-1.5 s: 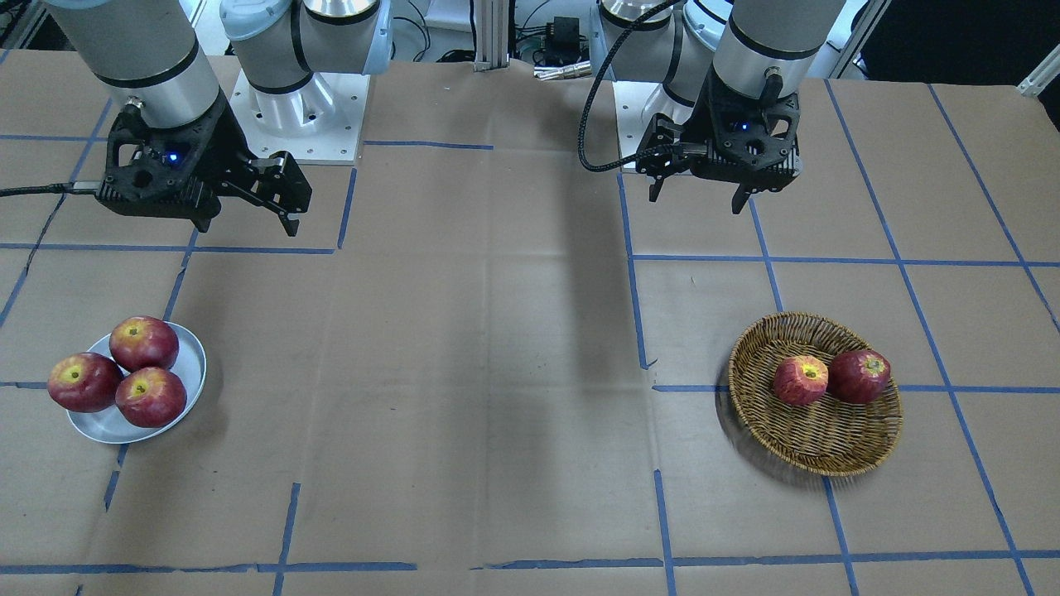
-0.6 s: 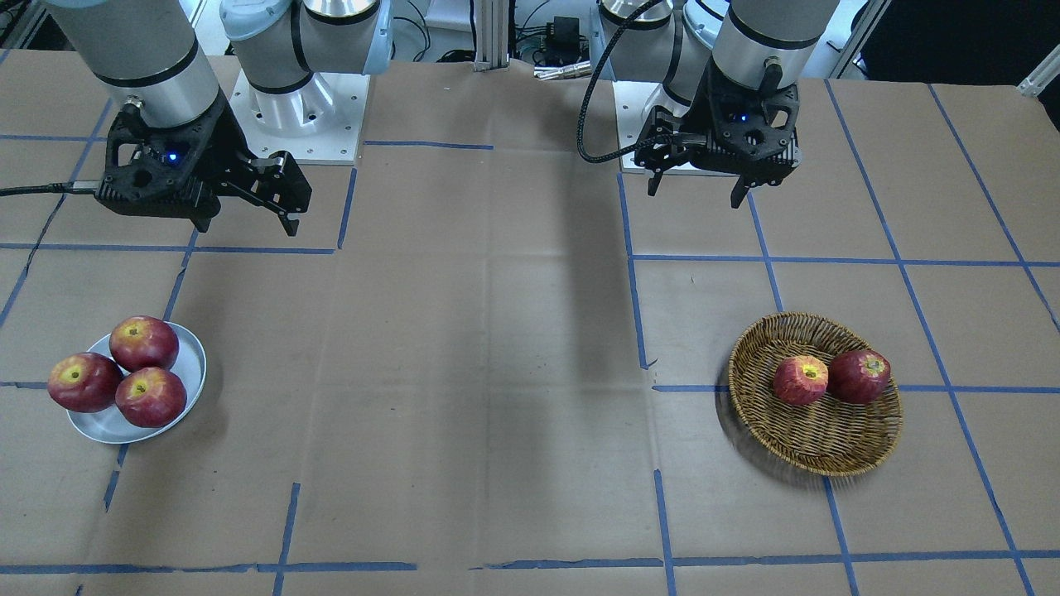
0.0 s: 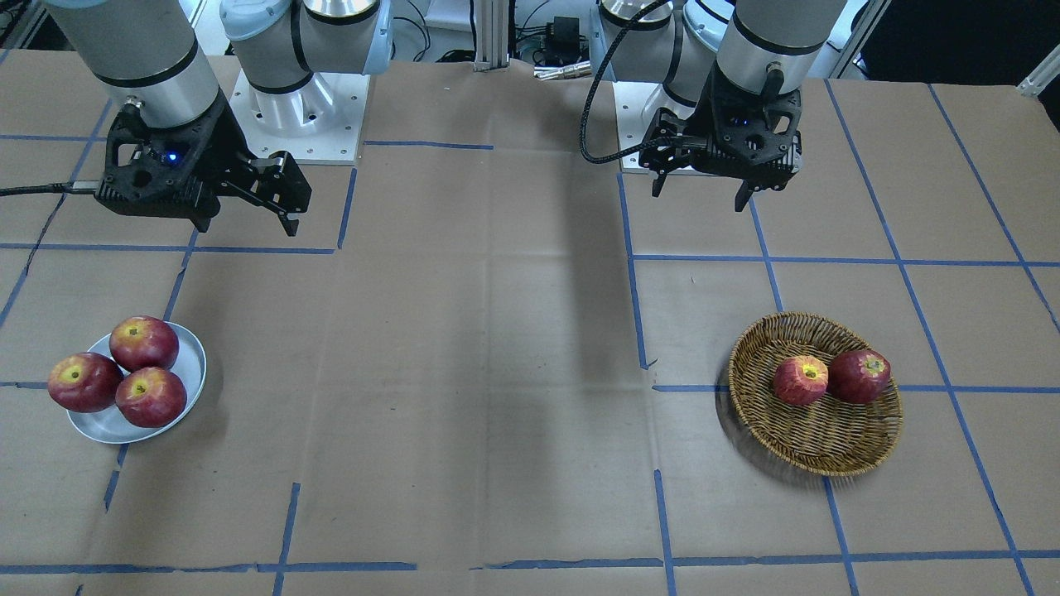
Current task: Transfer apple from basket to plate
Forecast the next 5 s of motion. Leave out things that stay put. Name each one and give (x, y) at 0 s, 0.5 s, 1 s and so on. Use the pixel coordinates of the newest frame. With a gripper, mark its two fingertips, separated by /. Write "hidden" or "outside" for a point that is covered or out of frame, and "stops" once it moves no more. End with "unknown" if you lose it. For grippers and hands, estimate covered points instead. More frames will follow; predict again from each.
red-yellow apple: (800, 379) (800, 379) (800, 379) (800, 379) (800, 379) (800, 379) (800, 379) (795, 381) (787, 383) (690, 387) (554, 390)
robot's left gripper: (732, 207)/(658, 193) (764, 232)/(692, 214) (822, 303)/(756, 283) (833, 344)/(771, 326) (837, 377)/(776, 355) (834, 390)/(774, 366) (824, 395)/(767, 370) (814, 394)/(762, 370) (808, 395)/(773, 378) (705, 392)/(670, 378) (565, 396)/(532, 383)

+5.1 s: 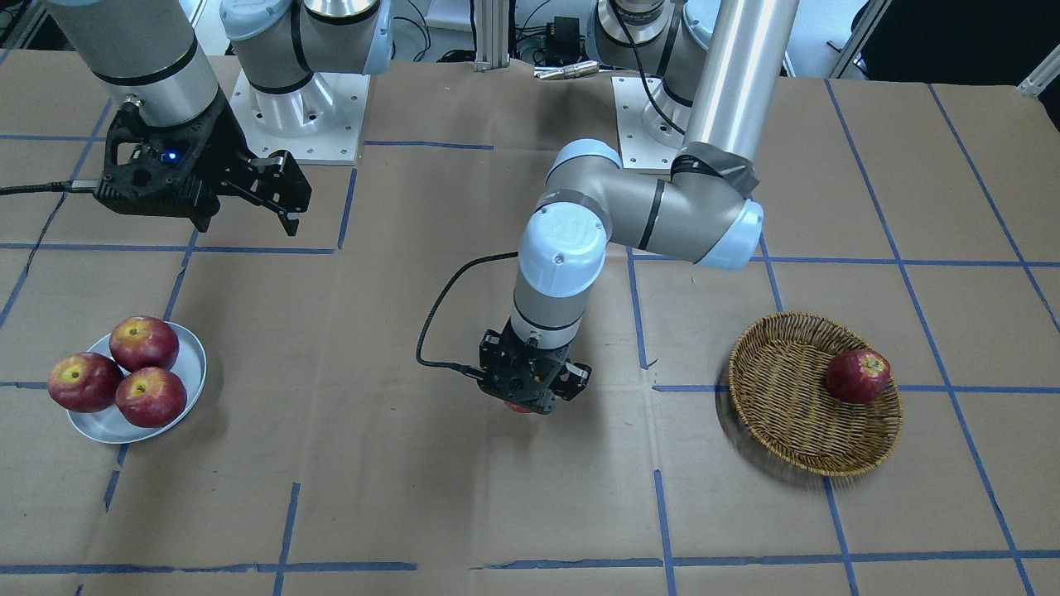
red-yellow apple: (523, 391) (511, 391) (498, 392) (486, 392) stops
robot's left gripper: (546, 397)/(513, 384) (515, 401)/(483, 388) (511, 404)/(474, 388) (515, 403)/(464, 381) (541, 372)/(478, 346) (654, 288)/(580, 264) (728, 211)/(651, 195) stops
robot's right gripper: (293, 229)/(213, 225) (293, 229)/(213, 225) (293, 229)/(213, 225) (294, 229)/(213, 225) (294, 229)/(214, 225) (294, 228)/(213, 225) (317, 239)/(235, 233) (429, 279)/(351, 273) (502, 337)/(431, 330) (511, 375)/(446, 370) (509, 398)/(448, 393)

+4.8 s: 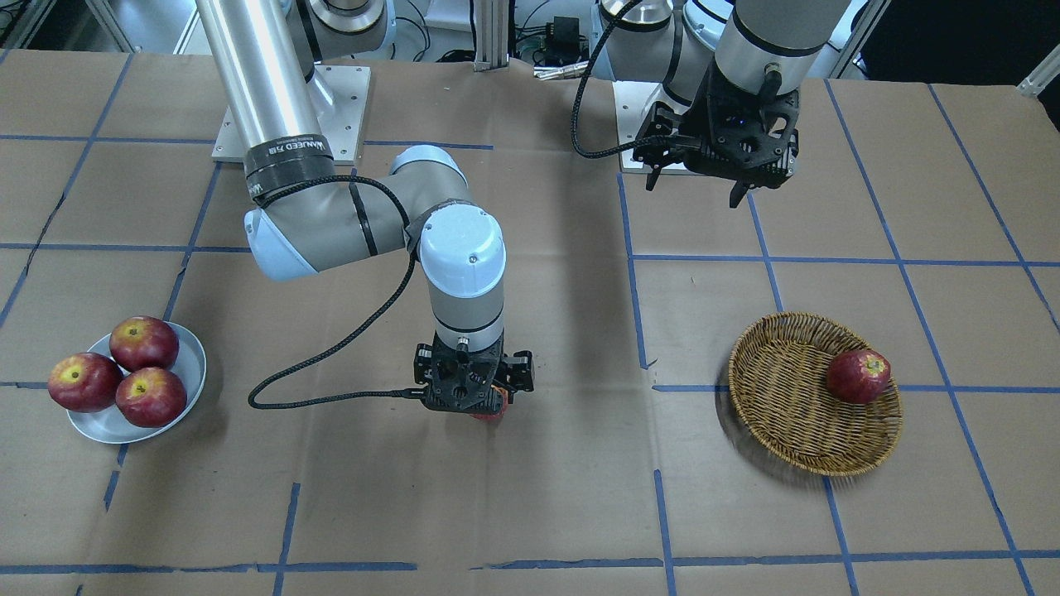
red-yellow apple: (485, 392) (485, 392) (485, 392) (363, 371) (208, 345) (98, 330) (94, 344) (94, 354) (103, 356) stops
robot's right gripper: (509, 393)/(447, 388) (512, 401)/(453, 396) (509, 399)/(468, 396) (464, 383)/(424, 379) (244, 342)/(197, 343) (141, 330)/(96, 332) (130, 343)/(87, 346) (130, 361)/(88, 364) (134, 364)/(85, 368) (120, 348)/(45, 353) (165, 280)/(84, 281)

